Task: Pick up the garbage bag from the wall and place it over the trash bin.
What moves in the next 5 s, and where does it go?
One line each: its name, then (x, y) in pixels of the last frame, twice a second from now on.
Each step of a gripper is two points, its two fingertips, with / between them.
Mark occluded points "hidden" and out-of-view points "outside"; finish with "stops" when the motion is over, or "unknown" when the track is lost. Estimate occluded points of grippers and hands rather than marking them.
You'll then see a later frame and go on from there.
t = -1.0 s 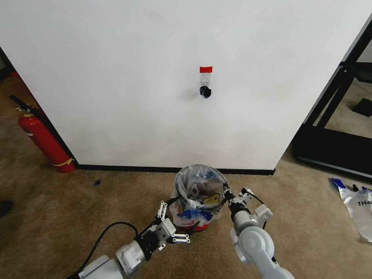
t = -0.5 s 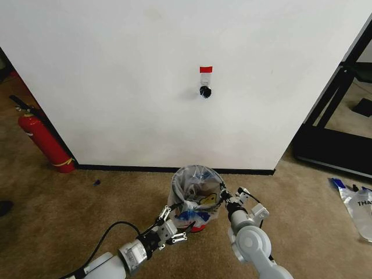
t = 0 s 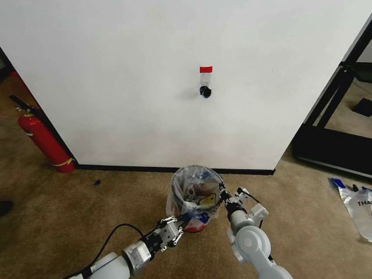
translucent printed garbage bag: (194, 196) (194, 198) (195, 198) (194, 197) (195, 198) (198, 200) (197, 202) (195, 203) stops
robot's left gripper: (187, 214)/(190, 219) (188, 220)/(188, 220) (197, 239)/(197, 239) (193, 232)/(193, 232) (190, 237)/(190, 237) (185, 231)/(191, 240) (172, 202)/(186, 218) (195, 185)/(200, 188) (194, 190)/(194, 190) (192, 198)/(192, 198) (193, 203)/(193, 203)

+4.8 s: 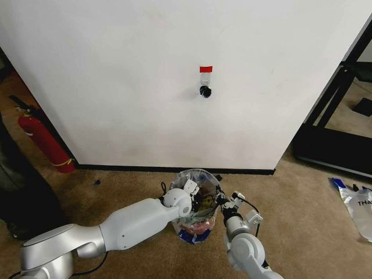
translucent printed garbage bag: (194, 206) (194, 207) (194, 209) (194, 208) (195, 203) (191, 203) (190, 203) (189, 203) stops
robot's left gripper: (191, 201)/(192, 201) (195, 207)/(195, 207) (196, 207)/(196, 207) (196, 208)/(196, 208) (202, 194)/(202, 194) (193, 166)/(193, 166) (157, 163)/(157, 163) (153, 167)/(163, 169) (146, 175)/(167, 180) (144, 168)/(166, 172) (110, 167)/(134, 167)
robot's right gripper: (218, 187)/(218, 187) (217, 188)/(217, 188) (217, 188)/(217, 188) (216, 188)/(216, 188) (219, 187)/(218, 187) (214, 183)/(214, 182) (213, 188)/(213, 188) (220, 190)/(214, 185) (228, 194)/(215, 185) (236, 187)/(221, 181) (295, 202)/(267, 198)

